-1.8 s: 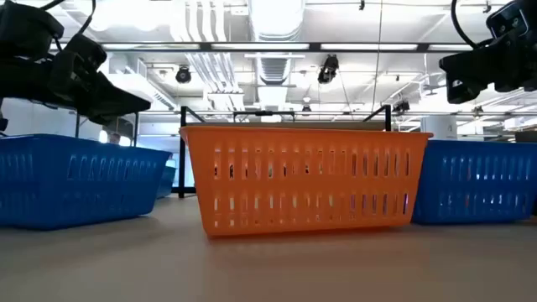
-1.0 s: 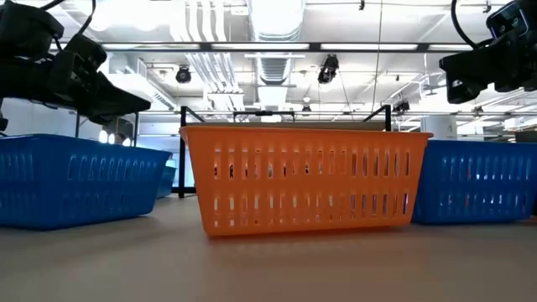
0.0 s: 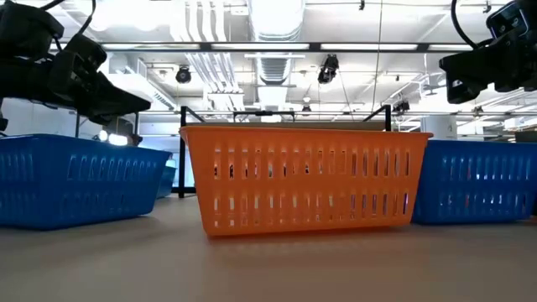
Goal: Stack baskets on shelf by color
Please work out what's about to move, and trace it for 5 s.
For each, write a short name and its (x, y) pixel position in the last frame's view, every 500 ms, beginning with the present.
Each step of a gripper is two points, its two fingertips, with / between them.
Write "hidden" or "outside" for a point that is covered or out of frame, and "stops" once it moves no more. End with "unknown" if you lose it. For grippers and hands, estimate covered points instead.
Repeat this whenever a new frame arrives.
blue plastic basket: (480, 182) (480, 182) (480, 182) (480, 182) (480, 182) (480, 182) (436, 139) (372, 77) (344, 73) (349, 108) (350, 108)
robot's right gripper: (442, 92)/(442, 92) (441, 90)/(441, 90) outside (411, 47)/(411, 47) (446, 76)/(428, 92) (508, 187)/(469, 188) (487, 215)/(484, 215) (380, 52)/(380, 52) (345, 94)/(345, 94) (358, 122)/(358, 122) (363, 111)/(361, 110)

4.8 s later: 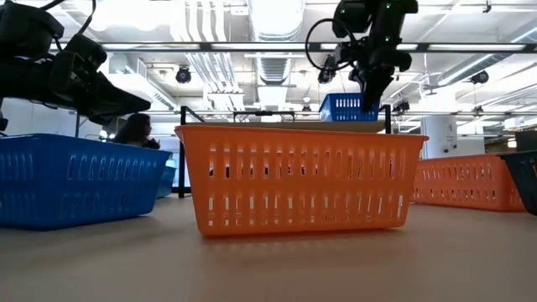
orange plastic basket: (300, 180) (300, 180) (300, 180) (300, 180) (300, 180) (282, 172) (263, 35) (291, 98) (288, 109) stops
robot's right gripper: (361, 117)/(360, 117) (369, 91)/(368, 92) (380, 45)/(374, 51) (386, 91)/(371, 93) (376, 180)/(339, 166) (350, 180)/(347, 179) (286, 34)/(286, 34) (296, 94)/(296, 94) (288, 107)/(288, 107) (290, 82)/(290, 83) (263, 87)/(261, 92)

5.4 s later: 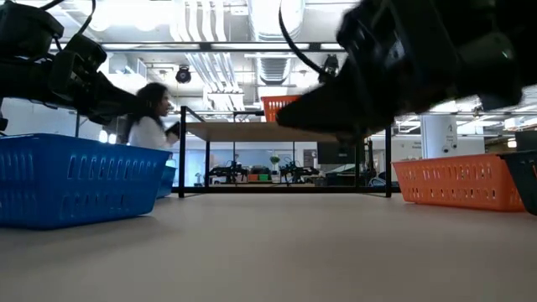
blue plastic basket: (76, 181) (76, 181) (76, 181) (76, 181) (75, 172) (104, 128) (203, 63) (218, 91) (222, 107) (228, 109) (229, 109)
robot's left gripper: (146, 112)/(146, 112) (147, 33)/(147, 33) (164, 81)/(164, 81) (136, 114)/(137, 109) (101, 188)/(118, 179) (33, 61)/(29, 56) (215, 18)/(214, 17) (215, 72)/(215, 72) (224, 103)/(224, 104) (223, 101)/(221, 104) (209, 71)/(208, 73)
robot's right gripper: (273, 122)/(273, 126) (271, 125)/(271, 127) (274, 141)/(274, 143) (278, 148)/(278, 149) (303, 161)/(301, 161) (314, 172)/(311, 171) (311, 168)/(309, 168) (307, 162)/(306, 162) (305, 159)/(304, 159) (304, 155)/(304, 156) (317, 121)/(316, 123)

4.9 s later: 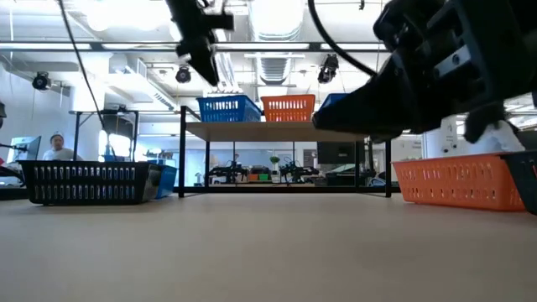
orange plastic basket: (466, 182) (466, 182) (466, 182) (464, 182) (460, 182) (457, 181) (385, 103) (309, 61) (282, 74) (286, 93) (285, 102)
robot's left gripper: (215, 79)/(213, 82) (197, 66)/(195, 65) (222, 60)/(216, 54) (272, 94)/(272, 91) (274, 99)/(274, 96) (274, 100)/(273, 98) (255, 131)/(253, 131) (239, 149)/(237, 148) (243, 141)/(240, 138) (240, 140)/(236, 137) (240, 137)/(236, 133)
robot's right gripper: (309, 128)/(308, 130) (371, 61)/(367, 65) (504, 119)/(496, 120) outside/(520, 177) (533, 193)/(519, 189) (518, 192)/(494, 183) (451, 158)/(450, 158) (299, 22)/(299, 22) (289, 76)/(289, 76) (288, 86)/(290, 85) (292, 90)/(292, 91)

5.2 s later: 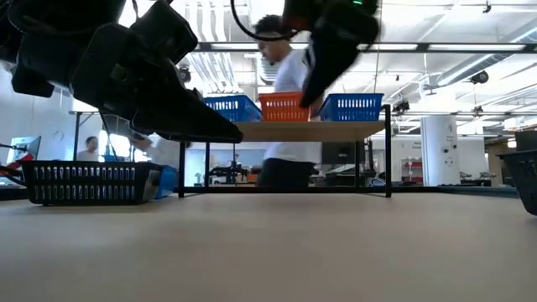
blue plastic basket: (352, 108) (352, 108) (352, 108) (352, 108) (352, 108) (352, 108) (352, 108) (352, 108) (352, 108) (352, 108) (343, 99)
black plastic basket: (91, 183) (91, 183) (91, 183) (91, 183) (91, 183) (87, 182) (85, 181) (120, 168) (192, 158) (231, 184) (231, 184)
robot's left gripper: (238, 138)/(233, 134) (224, 127)/(220, 120) (109, 114)/(107, 110) (30, 137)/(22, 135) (52, 152)/(59, 152) (75, 170)/(70, 166) (80, 171)/(76, 172) (91, 149)/(91, 149) (172, 133)/(172, 133) (207, 131)/(198, 133) (177, 60)/(166, 55)
robot's right gripper: (298, 114)/(297, 115) (315, 162)/(316, 163) (297, 217)/(299, 215) (307, 209)/(308, 206) (305, 207)/(306, 205) (292, 196)/(294, 195) (286, 176)/(288, 175) (311, 156)/(312, 155) (346, 94)/(346, 93) (353, 80)/(352, 77) (353, 116)/(352, 115)

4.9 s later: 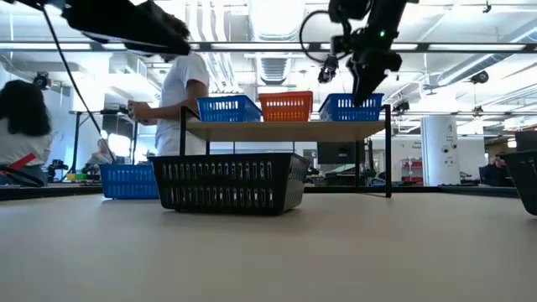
blue plastic basket: (352, 108) (308, 60) (259, 57) (242, 81) (235, 88) (232, 107) stops
black plastic basket: (534, 182) (534, 182) (534, 182) (534, 182) (534, 182) (534, 182) (534, 182) (534, 182) (530, 181) (494, 163) (375, 99)
robot's left gripper: (188, 50)/(175, 43) (144, 131)/(138, 130) (152, 146)/(149, 143) (161, 149)/(159, 147) (165, 148)/(163, 146) (164, 148)/(162, 146) (161, 153)/(159, 151) (161, 154)/(159, 152) (162, 153)/(160, 151) (165, 148)/(163, 145) (165, 148)/(164, 145)
robot's right gripper: (353, 112)/(351, 110) (337, 64)/(337, 64) (236, 55)/(236, 55) (239, 74)/(239, 74) (231, 81)/(232, 81) (237, 65)/(241, 67) (303, 90)/(300, 93) outside outside (525, 101)/(524, 101) (334, 69)/(334, 69)

